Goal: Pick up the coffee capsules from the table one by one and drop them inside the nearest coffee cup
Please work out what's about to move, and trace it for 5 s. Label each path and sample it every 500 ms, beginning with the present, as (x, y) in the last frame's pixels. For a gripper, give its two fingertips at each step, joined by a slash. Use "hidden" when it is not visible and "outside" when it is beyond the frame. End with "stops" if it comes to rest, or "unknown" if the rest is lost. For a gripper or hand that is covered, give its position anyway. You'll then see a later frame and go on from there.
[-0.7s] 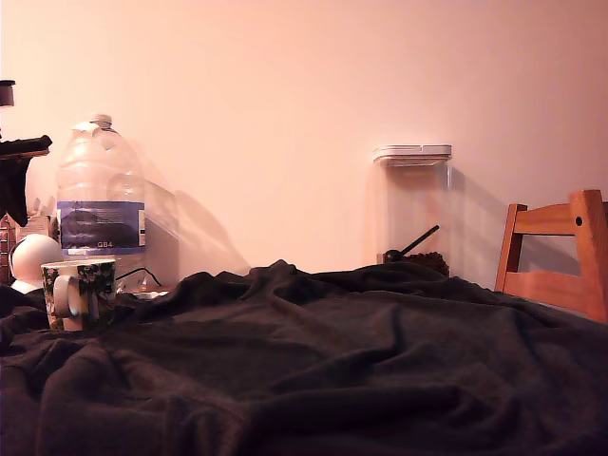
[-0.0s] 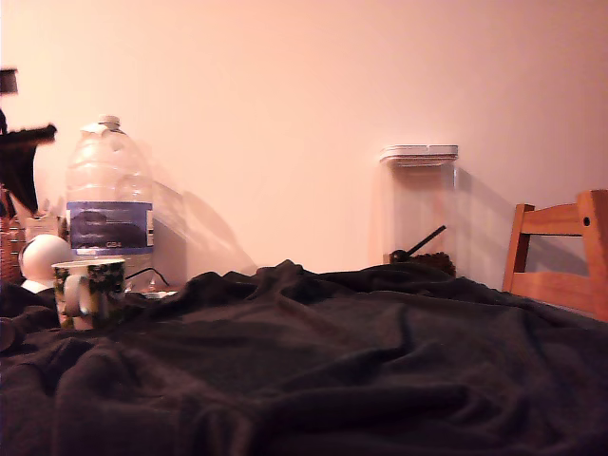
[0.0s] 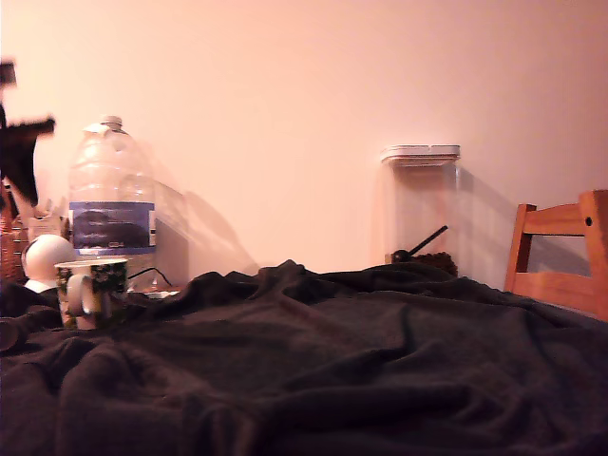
black coffee capsule: (9, 334) (17, 334) stops
gripper: (7, 213)/(35, 210) (14, 134)/(54, 128) outside/(27, 122) outside outside outside outside outside/(11, 270) outside/(18, 315) outside/(47, 332) (9, 344)/(47, 341)

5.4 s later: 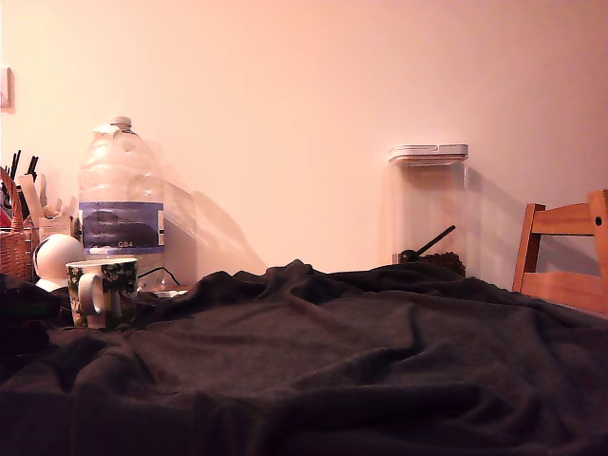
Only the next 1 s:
black coffee capsule: (23, 335) (31, 327) (31, 235)
gripper: (15, 345)/(43, 343) (32, 334)/(58, 332) (32, 245)/(58, 242)

